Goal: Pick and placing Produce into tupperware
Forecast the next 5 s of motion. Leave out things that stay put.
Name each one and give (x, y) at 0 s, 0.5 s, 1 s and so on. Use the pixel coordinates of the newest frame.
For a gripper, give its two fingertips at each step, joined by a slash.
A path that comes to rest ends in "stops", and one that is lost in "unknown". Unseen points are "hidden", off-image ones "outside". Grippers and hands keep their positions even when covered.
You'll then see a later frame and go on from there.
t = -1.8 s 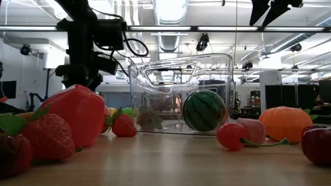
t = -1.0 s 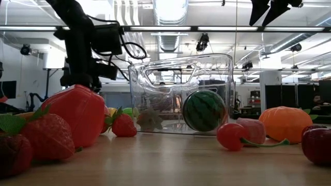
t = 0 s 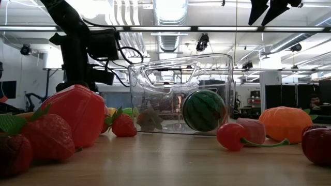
small red fruit: hidden hidden (133, 86) (177, 69) (179, 118) stops
robot's left gripper: (88, 121)/(85, 124) (91, 120)/(89, 122) (140, 72)/(139, 72) (179, 69)/(175, 69) (133, 79)/(134, 79) (118, 78)/(120, 78) (98, 81)/(103, 81) (96, 87)/(101, 88) (97, 87)/(101, 89) (96, 87)/(100, 89) (100, 90)/(101, 93)
robot's right gripper: (250, 25)/(262, 25) (249, 25)/(261, 25) (249, 25)/(260, 25) (249, 25)/(260, 26) (249, 26)/(260, 27) (227, 42)/(239, 46) (207, 92)/(219, 92) (195, 106)/(207, 106) (194, 114)/(206, 115) (197, 116)/(206, 116) (195, 109)/(201, 109)

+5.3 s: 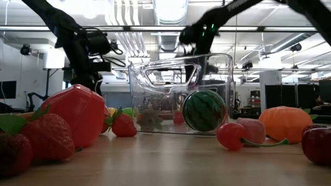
robot's left gripper: (101, 103)/(98, 106) (109, 112)/(104, 116) (111, 111)/(107, 115) stops
robot's right gripper: (188, 83)/(194, 85) (194, 56)/(202, 59) (216, 64)/(224, 64) (269, 96)/(283, 93) (277, 108)/(292, 105) (283, 119)/(297, 114) (285, 120)/(298, 116) (287, 119)/(295, 117) (269, 102)/(275, 101) (249, 99)/(262, 100) (249, 104)/(261, 109)

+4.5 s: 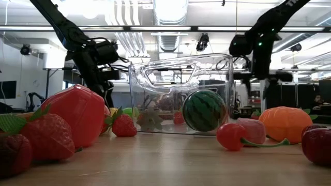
robot's left gripper: (113, 110)/(109, 114) (113, 110)/(109, 114) (113, 110)/(109, 113) (113, 109)/(109, 113) (116, 107)/(113, 111) (116, 107)/(113, 111) (116, 107)/(113, 111) (116, 107)/(113, 111) (116, 107)/(113, 111) (119, 105)/(117, 109) (118, 105)/(116, 109)
robot's right gripper: (249, 99)/(262, 100) (249, 104)/(261, 109) (252, 103)/(259, 108) (241, 86)/(253, 83) (233, 98)/(242, 92) (240, 109)/(249, 103) (248, 109)/(257, 102) (248, 92)/(255, 87) (260, 87)/(263, 86) (241, 90)/(244, 91) (275, 105)/(278, 105)

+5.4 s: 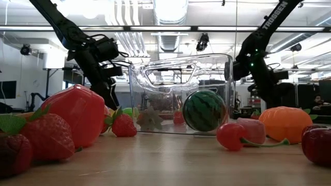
red strawberry with green leaves: (256, 116) (256, 116) (256, 116) (251, 117) (243, 116) (243, 117) (239, 116) (230, 117) hidden hidden hidden
robot's right gripper: (276, 107)/(278, 108) (271, 109)/(273, 110) (268, 111)/(270, 112) (258, 113)/(260, 114) (241, 111)/(244, 112) (251, 114)/(254, 115) (242, 114)/(245, 114) (229, 109)/(232, 110) (229, 90)/(233, 91) (218, 80)/(220, 81) (221, 94)/(224, 95)

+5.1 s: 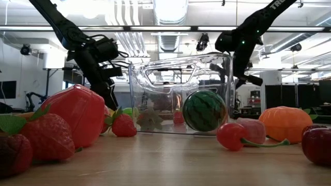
red strawberry with green leaves: hidden hidden hidden hidden hidden hidden hidden hidden hidden (207, 86) (185, 105)
robot's right gripper: (224, 95)/(228, 97) (219, 95)/(231, 99) (223, 112)/(237, 114) (223, 117)/(238, 119) (218, 116)/(229, 117) (222, 119)/(232, 120) (226, 120)/(233, 120) (213, 105)/(219, 106) (208, 53)/(212, 58) (203, 68)/(206, 74) (200, 68)/(209, 75)

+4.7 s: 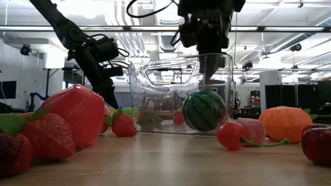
red strawberry with green leaves: (207, 86) (170, 118) (170, 118) (170, 118) (170, 118) (170, 118) (170, 118) (170, 118) (170, 118) (172, 118) (173, 118)
yellow lemon: (112, 114) (112, 114) (112, 114) (112, 114) (112, 114) (113, 113) (129, 86) (161, 53) (180, 56) hidden hidden
robot's left gripper: (116, 106)/(117, 108) (121, 99)/(123, 101) (112, 99)/(107, 102) (113, 106)/(110, 108) (112, 116)/(109, 119) (110, 117)/(108, 119) (127, 97)/(125, 97) (162, 50)/(162, 45) (177, 84)/(185, 80) (137, 68)/(145, 65) (132, 79)/(129, 81)
robot's right gripper: (202, 73)/(206, 81) (203, 49)/(214, 54) (233, 37)/(245, 41) (235, 43)/(247, 46) (239, 49)/(252, 52) (239, 49)/(252, 52) (237, 42)/(253, 45) (253, 19)/(265, 29) (267, 10)/(275, 23) (264, 12)/(274, 23) (263, 21)/(277, 32)

